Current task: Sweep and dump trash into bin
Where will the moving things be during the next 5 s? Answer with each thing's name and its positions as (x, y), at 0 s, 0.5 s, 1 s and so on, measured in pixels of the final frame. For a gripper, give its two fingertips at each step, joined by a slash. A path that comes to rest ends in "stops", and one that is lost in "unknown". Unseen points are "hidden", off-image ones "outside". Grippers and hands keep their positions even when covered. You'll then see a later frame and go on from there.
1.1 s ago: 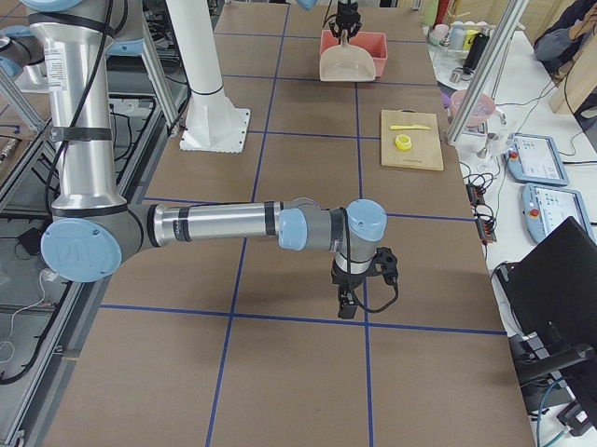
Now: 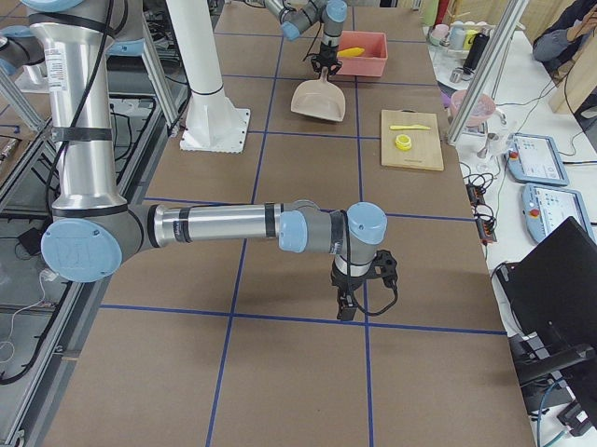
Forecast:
robot's left gripper: (324, 83)/(318, 82) (326, 86)/(319, 85) (327, 88)/(320, 87) (328, 89)/(322, 88) (334, 87)/(319, 86) (345, 76)/(326, 77) (368, 46)/(351, 53) (378, 12)/(371, 24) outside/(363, 7) outside/(340, 6) (327, 2)/(328, 10)

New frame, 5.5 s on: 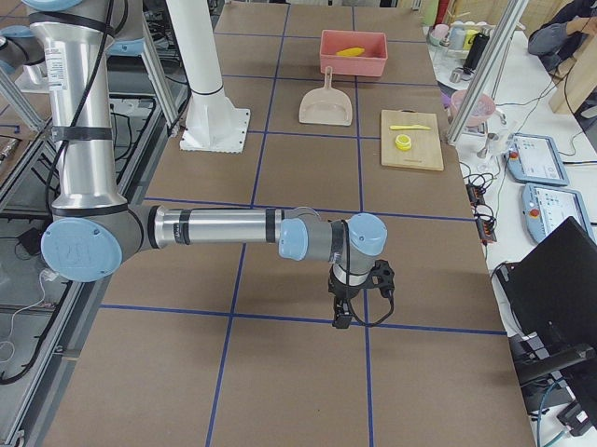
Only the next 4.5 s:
robot's left gripper: (326, 3)/(328, 8) outside/(328, 3) outside outside stops

